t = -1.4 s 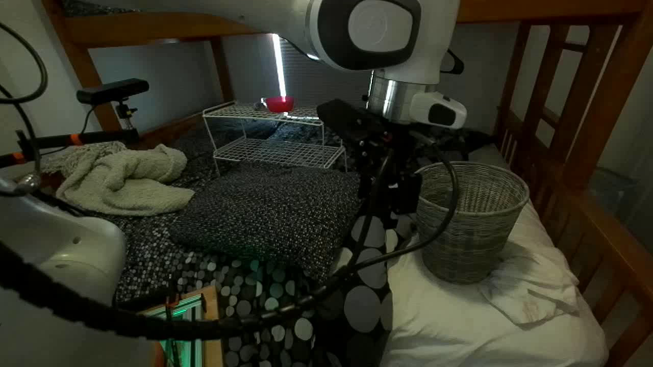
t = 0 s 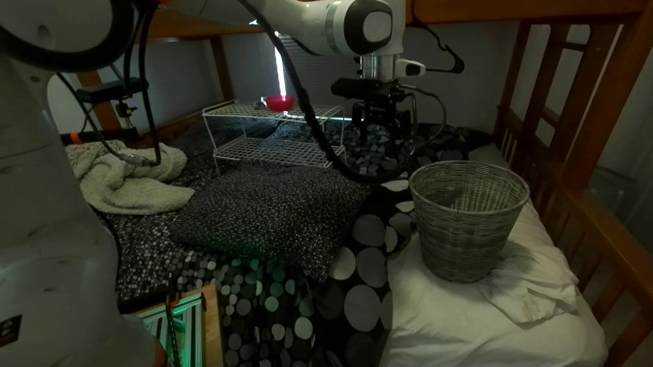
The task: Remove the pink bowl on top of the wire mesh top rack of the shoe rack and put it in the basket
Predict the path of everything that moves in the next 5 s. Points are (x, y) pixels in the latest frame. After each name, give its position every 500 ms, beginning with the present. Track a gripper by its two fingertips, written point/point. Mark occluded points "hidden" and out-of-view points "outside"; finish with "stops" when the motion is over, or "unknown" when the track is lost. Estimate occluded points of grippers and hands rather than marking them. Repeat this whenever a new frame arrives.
gripper: (395, 154)/(366, 146) (393, 150)/(363, 143) (341, 114)/(315, 113) (324, 102)/(299, 103) (322, 97)/(298, 100) (305, 84)/(283, 89) (305, 88)/(285, 93) (307, 88)/(287, 92) (307, 90)/(287, 94) (305, 98)/(285, 102) (294, 105)/(283, 106)

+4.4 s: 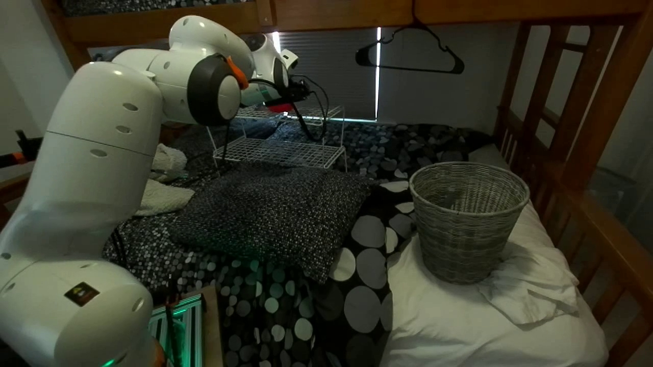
pink bowl: (280, 104) hidden hidden (272, 105) (281, 96) (290, 87) (294, 92) (296, 102) (289, 106) (305, 118) (323, 124)
gripper: (305, 96)/(286, 100) (298, 103)/(284, 105) (287, 108)/(284, 108) (288, 107)/(286, 107) (301, 98)/(299, 98) (305, 87)/(304, 87) (312, 93)/(311, 93) (306, 105)/(305, 105) (298, 108)/(297, 108) (316, 123)/(315, 122) (344, 137)/(343, 136)

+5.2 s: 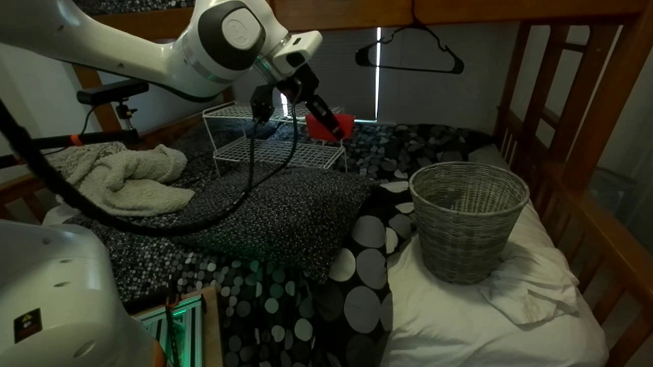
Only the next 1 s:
pink bowl: (330, 126) (411, 163) (457, 154)
gripper: (343, 137)/(342, 136) (427, 178)/(425, 177) (477, 165)/(475, 164)

